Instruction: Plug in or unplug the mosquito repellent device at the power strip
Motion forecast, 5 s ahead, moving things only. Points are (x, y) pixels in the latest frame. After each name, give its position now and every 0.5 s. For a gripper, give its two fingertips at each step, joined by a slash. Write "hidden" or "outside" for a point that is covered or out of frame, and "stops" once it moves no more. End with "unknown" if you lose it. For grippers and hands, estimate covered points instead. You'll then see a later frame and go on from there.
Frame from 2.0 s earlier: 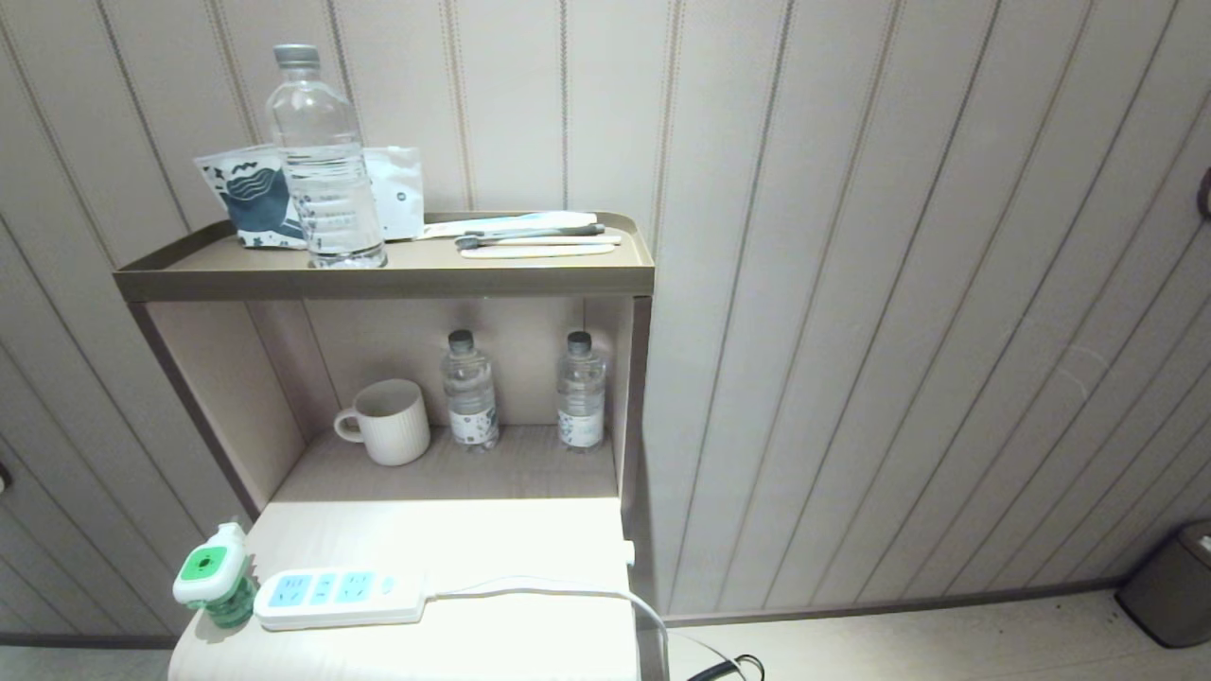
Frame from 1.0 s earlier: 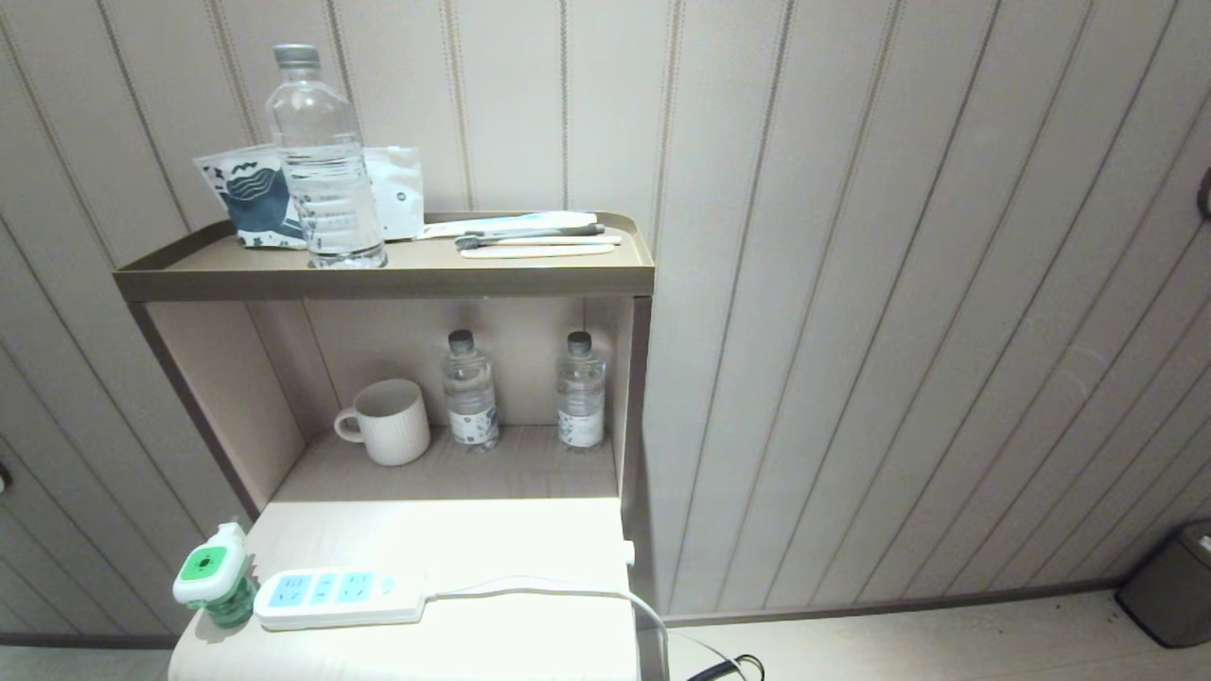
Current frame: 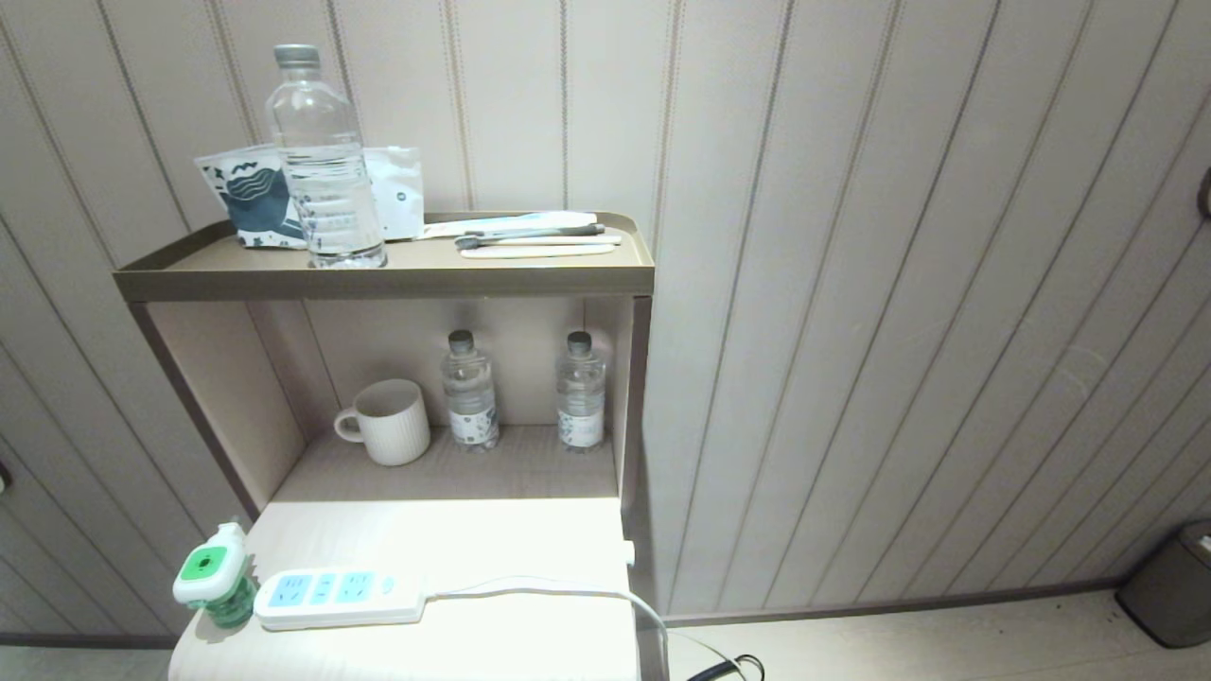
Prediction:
green and white mosquito repellent device: (219, 577) (219, 577) (219, 577) (190, 545) (148, 494) (131, 472) stops
white power strip with blue sockets: (341, 596) (341, 596) (341, 596) (322, 565) (297, 518) (287, 498) stops
robot's left gripper: outside outside outside outside outside outside outside outside outside outside/(63, 584) outside/(106, 526)

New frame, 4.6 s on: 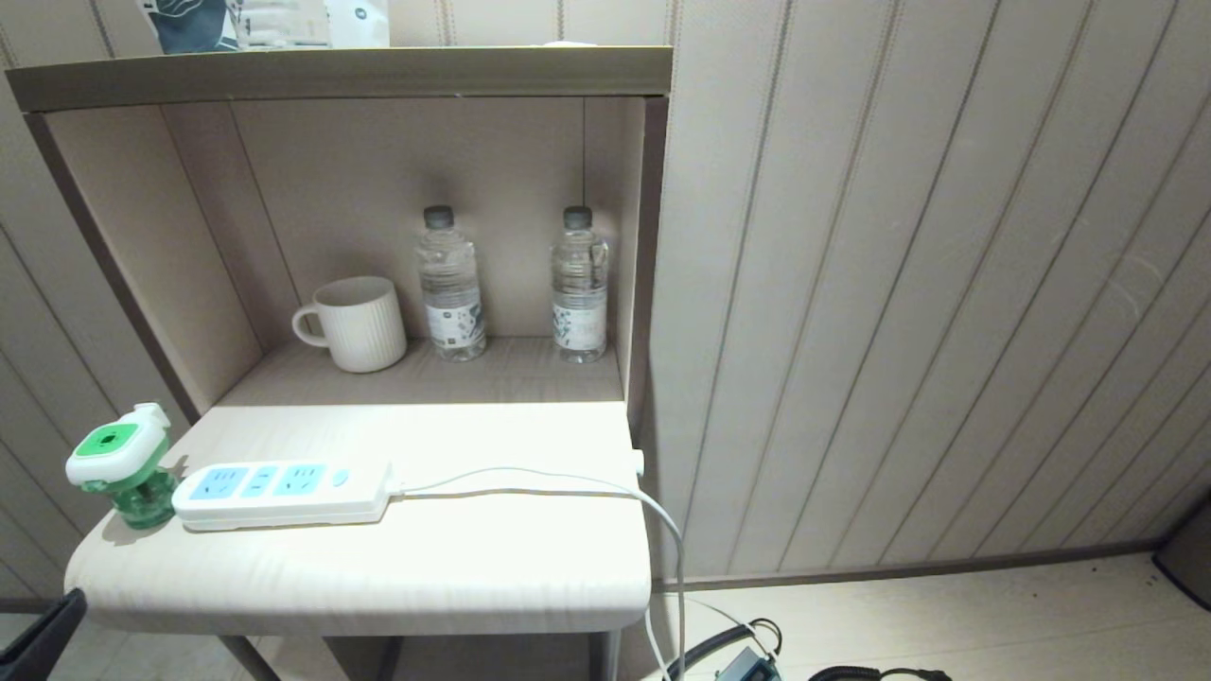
robot's left gripper: outside/(71, 584) outside/(114, 515) outside/(140, 498) (8, 473)/(151, 445) (28, 463)/(169, 435) (38, 460)/(176, 431) (58, 452)/(191, 424) (69, 446)/(198, 418) (71, 437)/(198, 409) (74, 429)/(199, 400) (95, 425)/(176, 406)

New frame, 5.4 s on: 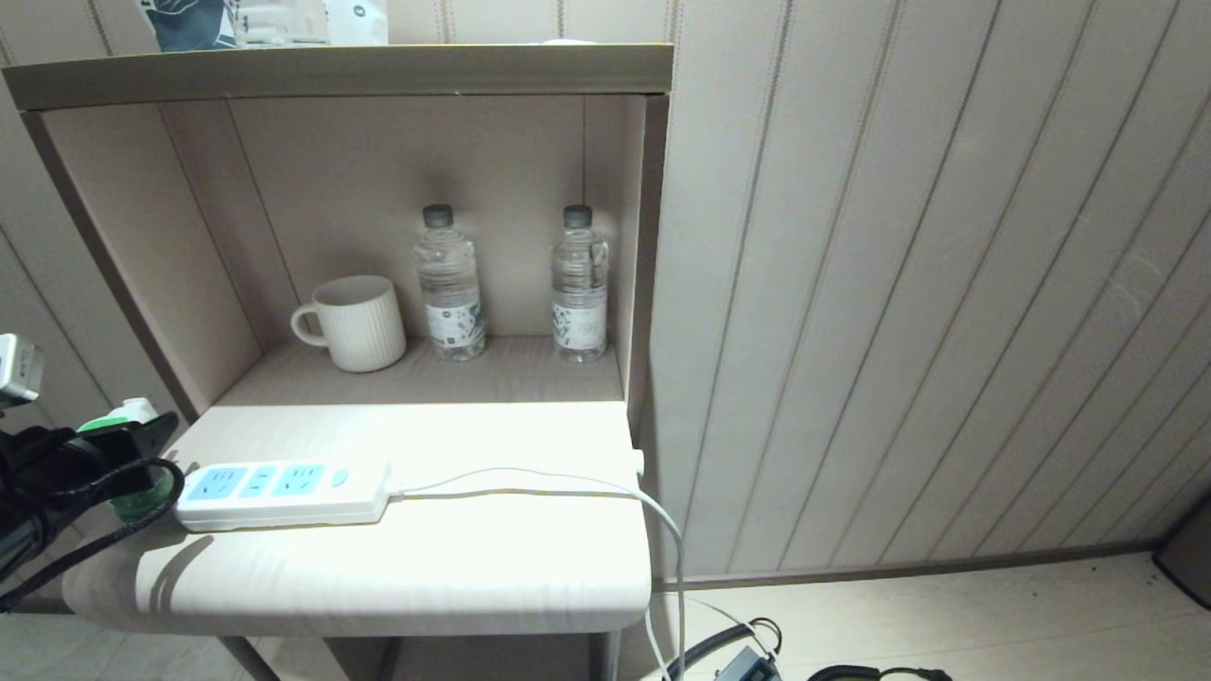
green and white mosquito repellent device: (125, 460) (126, 460) (128, 460) (129, 459) (131, 448) (134, 448) (128, 444) (121, 440) (104, 436) (82, 432) (68, 424)
robot's left gripper: (101, 424)/(170, 408) (107, 429)/(175, 413) (112, 432)/(179, 417) (114, 441)/(184, 425) (93, 439)/(196, 416) (86, 428)/(201, 403) (103, 425)/(181, 408) (104, 425)/(176, 409) (91, 405)/(169, 391) (47, 402)/(133, 388) (31, 381)/(119, 368)

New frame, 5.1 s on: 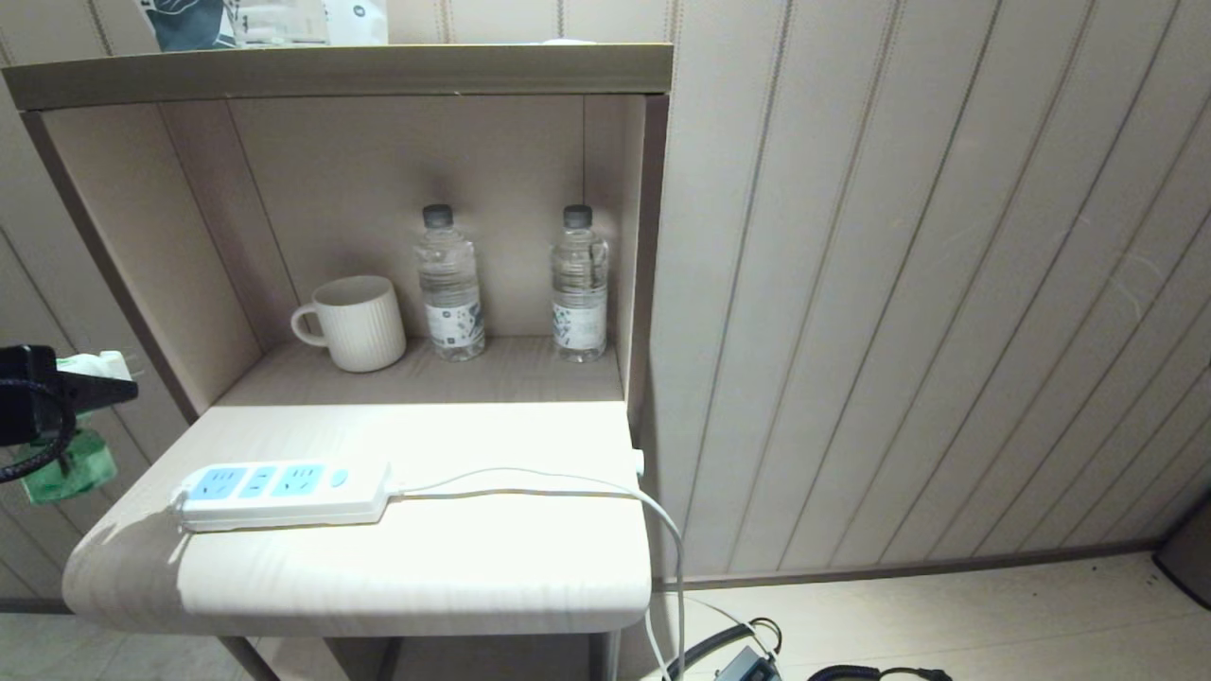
green and white mosquito repellent device: (64, 422) (56, 441) (47, 460) (60, 472) (95, 477) (94, 475) (87, 484) (79, 490) (91, 473) (87, 484) (79, 490)
robot's left gripper: (39, 388)/(126, 375) (40, 388)/(127, 377) (36, 437)/(125, 429) (55, 458)/(137, 457) (89, 469)/(168, 466) (91, 469)/(170, 464) (82, 479)/(163, 470) (77, 486)/(155, 479) (96, 463)/(172, 457) (88, 474)/(164, 469) (81, 481)/(158, 476)

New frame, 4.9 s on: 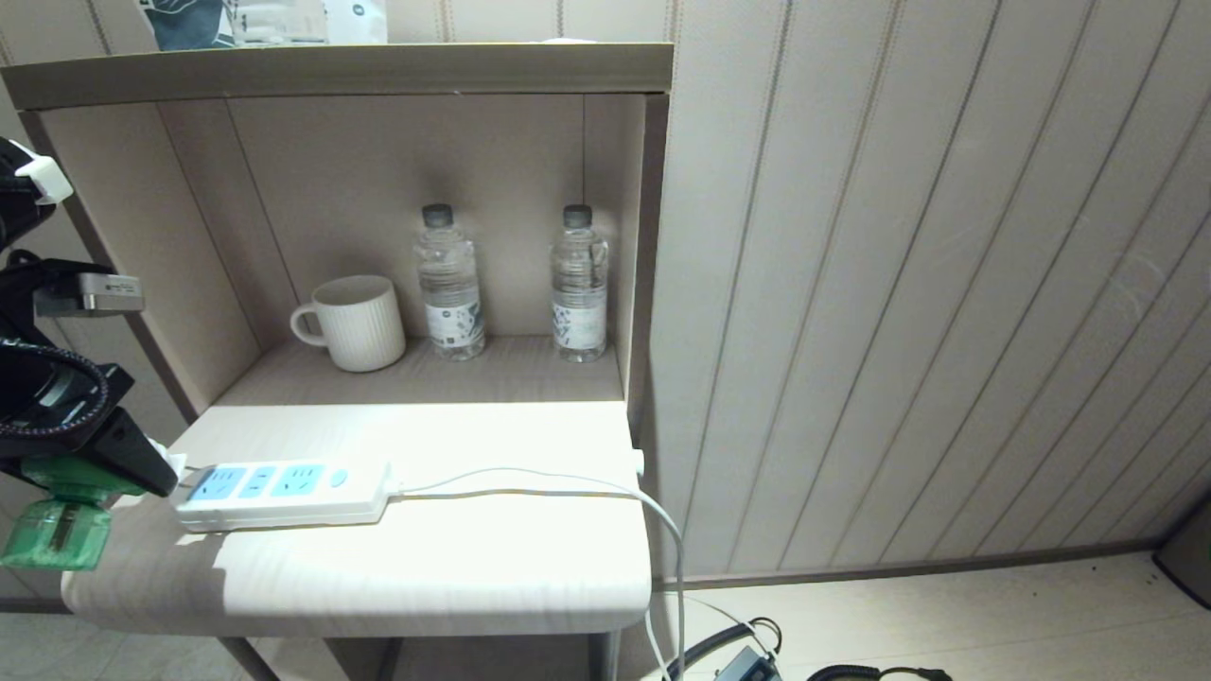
green and white mosquito repellent device: (79, 490) (78, 490) (78, 496) (74, 490) (70, 492) (79, 495) (75, 495) (72, 503) (104, 513) (175, 506) (172, 504)
white power strip with blue sockets: (284, 492) (284, 492) (284, 492) (284, 492) (284, 492) (284, 492) (285, 495) (296, 516) (305, 533) stops
robot's left gripper: (82, 481)/(159, 476) (76, 482)/(154, 477) (76, 486)/(153, 481) (72, 480)/(150, 476) (68, 482)/(147, 477) (78, 485)/(156, 479) (73, 484)/(151, 479) (69, 488)/(148, 483) (100, 508)/(174, 502) (173, 486)/(239, 480) (125, 475)/(196, 474)

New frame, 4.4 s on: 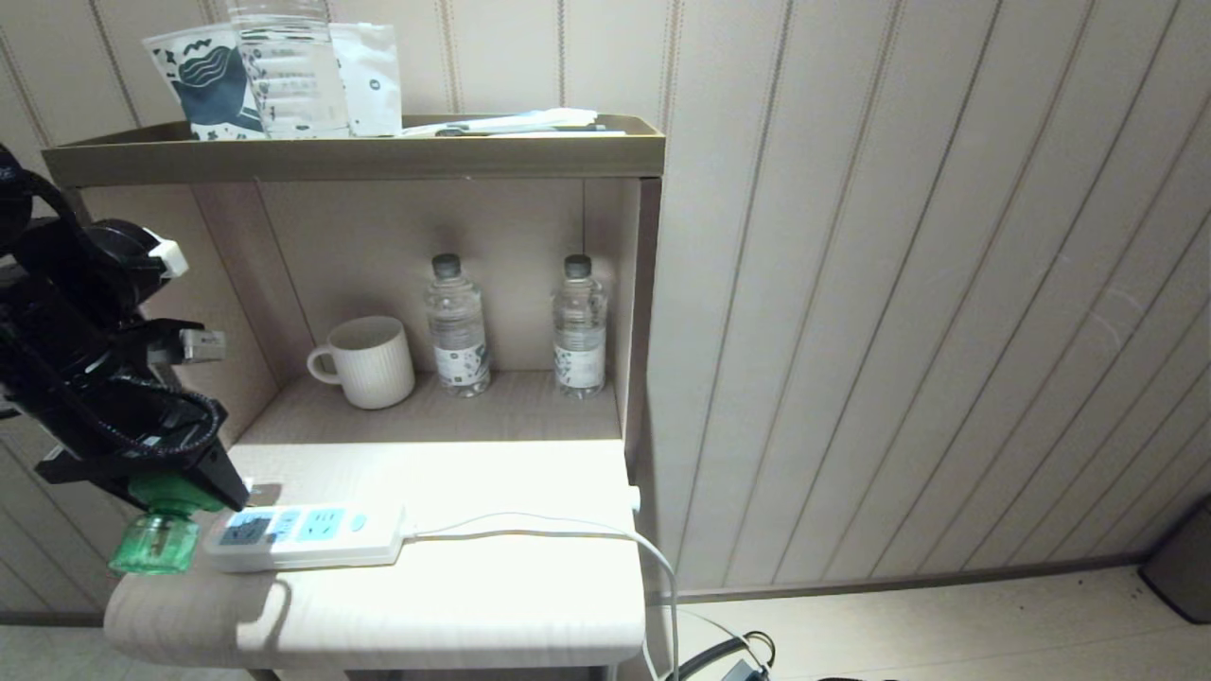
green and white mosquito repellent device: (176, 507) (173, 504) (169, 502) (164, 502) (159, 508) (176, 509) (207, 513) (219, 515) stops
robot's left gripper: (170, 500)/(236, 494) (124, 471)/(195, 472) (150, 481)/(217, 477) (159, 497)/(221, 500) (152, 502)/(212, 511) (176, 501)/(236, 509) (204, 507)/(267, 512) (211, 510)/(272, 515) (206, 510)/(268, 515) (211, 514)/(273, 519) (208, 510)/(268, 526)

